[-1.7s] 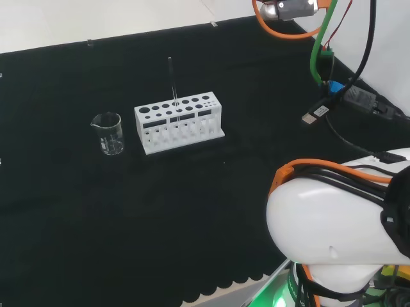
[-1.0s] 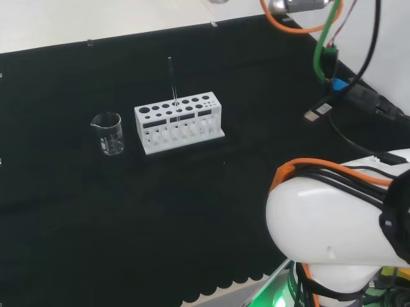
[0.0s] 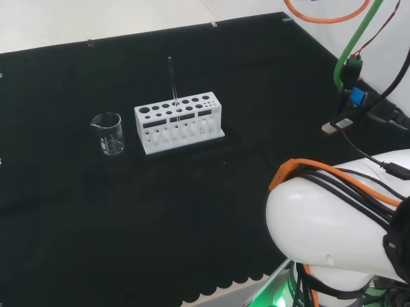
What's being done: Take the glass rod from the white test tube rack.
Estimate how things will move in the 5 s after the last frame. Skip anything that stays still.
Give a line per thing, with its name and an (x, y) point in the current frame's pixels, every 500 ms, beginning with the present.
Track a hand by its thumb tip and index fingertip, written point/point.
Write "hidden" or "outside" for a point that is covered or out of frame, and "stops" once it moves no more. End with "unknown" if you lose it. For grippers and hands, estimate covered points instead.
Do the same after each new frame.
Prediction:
five-fingered robot hand: outside outside outside outside outside (206, 1)/(154, 6) (201, 7)/(152, 14) (194, 15)/(149, 24) (191, 19)/(149, 29) (190, 22)/(150, 33) (187, 28)/(150, 39)

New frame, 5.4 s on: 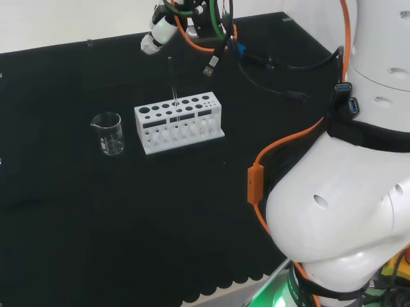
clear glass rod: (175, 96) (175, 96) (175, 96) (175, 96) (175, 96) (175, 96) (175, 96) (175, 96) (176, 95) (176, 91) (176, 84)
five-fingered robot hand: (181, 38)/(147, 49) (182, 46)/(150, 59) (182, 55)/(153, 68) (182, 62)/(156, 74) (183, 67)/(159, 79) (185, 69)/(163, 79) (185, 70)/(168, 78) (183, 71)/(172, 77) (181, 70)/(172, 74) (180, 67)/(172, 70) (182, 60)/(172, 62)

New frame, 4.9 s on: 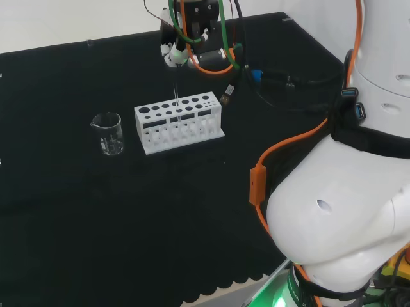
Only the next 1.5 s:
clear glass rod: (176, 86) (176, 76) (176, 67) (174, 63)
five-fingered robot hand: (181, 61)/(172, 63) (183, 53)/(173, 54) (183, 44)/(174, 45) (184, 41)/(174, 41)

